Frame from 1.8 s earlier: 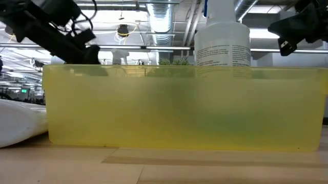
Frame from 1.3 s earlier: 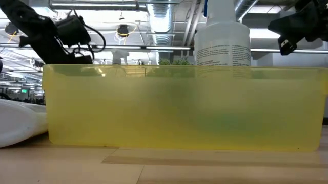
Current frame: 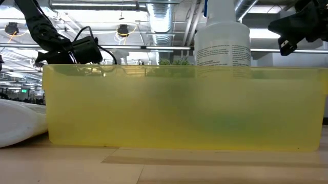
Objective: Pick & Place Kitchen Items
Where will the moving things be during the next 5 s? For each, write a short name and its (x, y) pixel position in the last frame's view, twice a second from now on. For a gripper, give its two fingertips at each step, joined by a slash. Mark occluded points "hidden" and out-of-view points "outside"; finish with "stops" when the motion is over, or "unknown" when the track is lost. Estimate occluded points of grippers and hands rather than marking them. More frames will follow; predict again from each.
yellow cloth: hidden hidden hidden (102, 45) (118, 13) (123, 2) (103, 1) (106, 2) (123, 2) hidden hidden
robot's left gripper: (84, 124)/(87, 124) (75, 117)/(75, 117) (85, 96)/(85, 96) (89, 43)/(89, 43) outside outside outside outside outside outside outside
robot's right gripper: (271, 25)/(270, 27) (271, 26)/(270, 28) (271, 26)/(269, 28) (269, 21)/(267, 23) outside outside outside outside outside outside outside

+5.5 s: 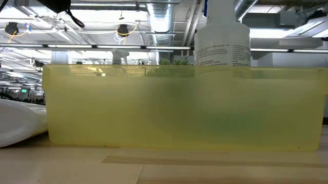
yellow cloth: hidden hidden hidden hidden hidden hidden hidden (233, 11) (236, 14) (239, 16) (233, 23)
robot's right gripper: outside outside outside outside outside outside outside (224, 0)/(224, 0) (236, 1)/(236, 1) (241, 3)/(241, 3) (236, 13)/(236, 13)

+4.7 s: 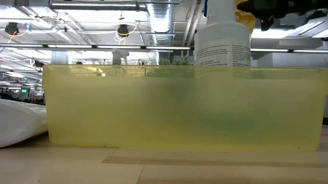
yellow cloth: (238, 18) (232, 25) hidden hidden hidden hidden hidden hidden hidden hidden hidden
robot's left gripper: outside outside outside outside stops
robot's right gripper: (240, 7)/(240, 8) (235, 18)/(235, 18) (233, 35)/(233, 35) (226, 54)/(226, 54) (218, 74)/(218, 74) (218, 74)/(218, 74) (218, 74)/(218, 74) (217, 72)/(217, 74) (216, 60)/(215, 70) (219, 54)/(216, 64) (230, 36)/(225, 47)

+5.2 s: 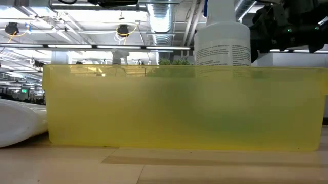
robot's left gripper: (137, 1)/outside (136, 4)/(135, 1) (129, 23)/(128, 18) (82, 74)/(79, 72) outside outside outside outside outside outside outside

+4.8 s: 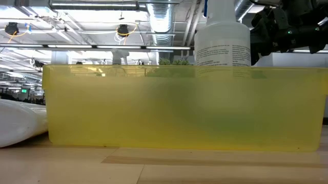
white paper towel: hidden (22, 74) (32, 49) (58, 37) (87, 27) (97, 27) hidden (120, 3) (123, 2) (125, 2) hidden
robot's left gripper: outside outside (9, 17)/(8, 16) outside outside outside outside outside outside outside outside
robot's right gripper: (231, 41)/(226, 51) (231, 41)/(226, 51) (231, 41)/(226, 51) (231, 41)/(226, 51) (230, 36)/(225, 48) (233, 28)/(227, 40) (234, 26)/(227, 39) outside outside outside outside

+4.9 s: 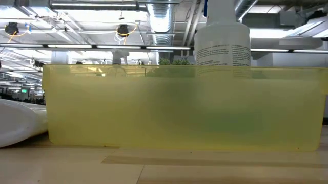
white paper towel: hidden hidden hidden hidden hidden hidden hidden hidden (174, 3) (182, 6) (202, 12)

